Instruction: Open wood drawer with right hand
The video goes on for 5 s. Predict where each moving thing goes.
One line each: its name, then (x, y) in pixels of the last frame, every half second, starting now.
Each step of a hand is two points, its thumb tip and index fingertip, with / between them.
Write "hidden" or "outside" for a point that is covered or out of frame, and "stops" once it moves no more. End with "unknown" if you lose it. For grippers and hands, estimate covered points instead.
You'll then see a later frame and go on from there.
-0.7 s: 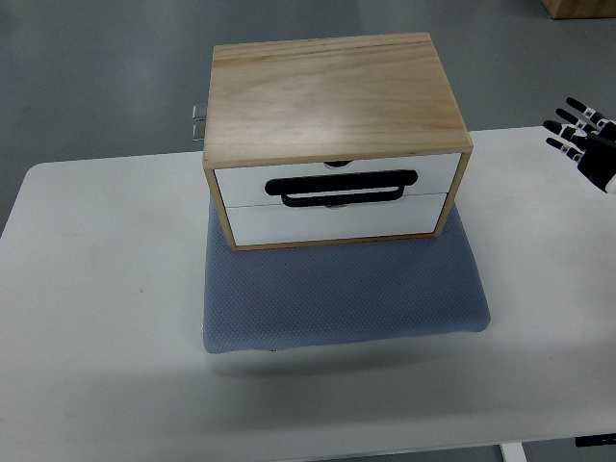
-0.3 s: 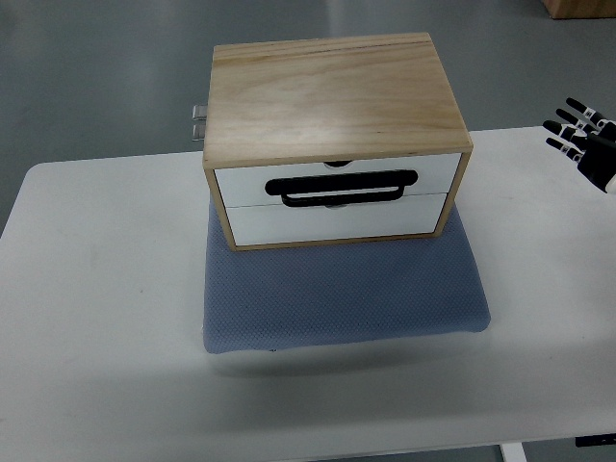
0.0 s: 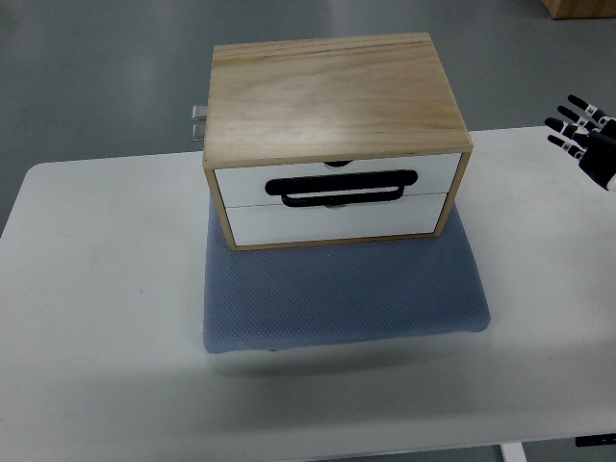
black and white robot hand: (547, 121)/(570, 97) (559, 113)/(580, 83) (571, 104)/(590, 68) (583, 95)/(601, 54) (563, 57)/(555, 3) (508, 74)/(477, 4) (472, 107)/(422, 18) (423, 131)/(372, 53) (378, 160)/(327, 93) (349, 211)/(299, 147) (340, 234)/(295, 171)

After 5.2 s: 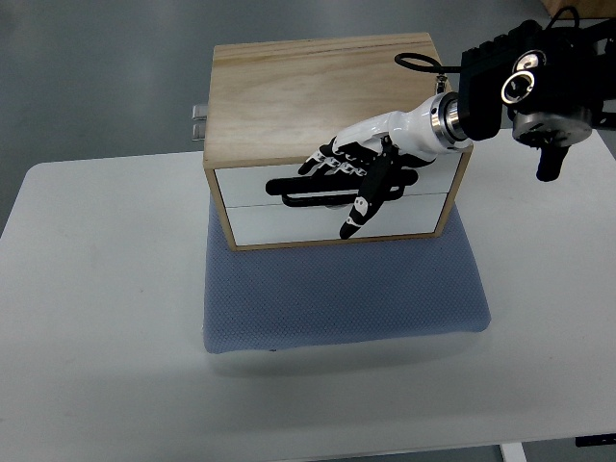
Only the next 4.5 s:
white-front wooden drawer with black handle: (337, 180) (337, 180) (339, 190) (341, 200) (343, 211) stops
black and white robot hand: (343, 236)/(300, 172) (355, 242)/(312, 181) (366, 260)/(314, 202) (378, 278)/(316, 223) (389, 296)/(318, 244) outside outside outside outside (568, 31)/(585, 2)

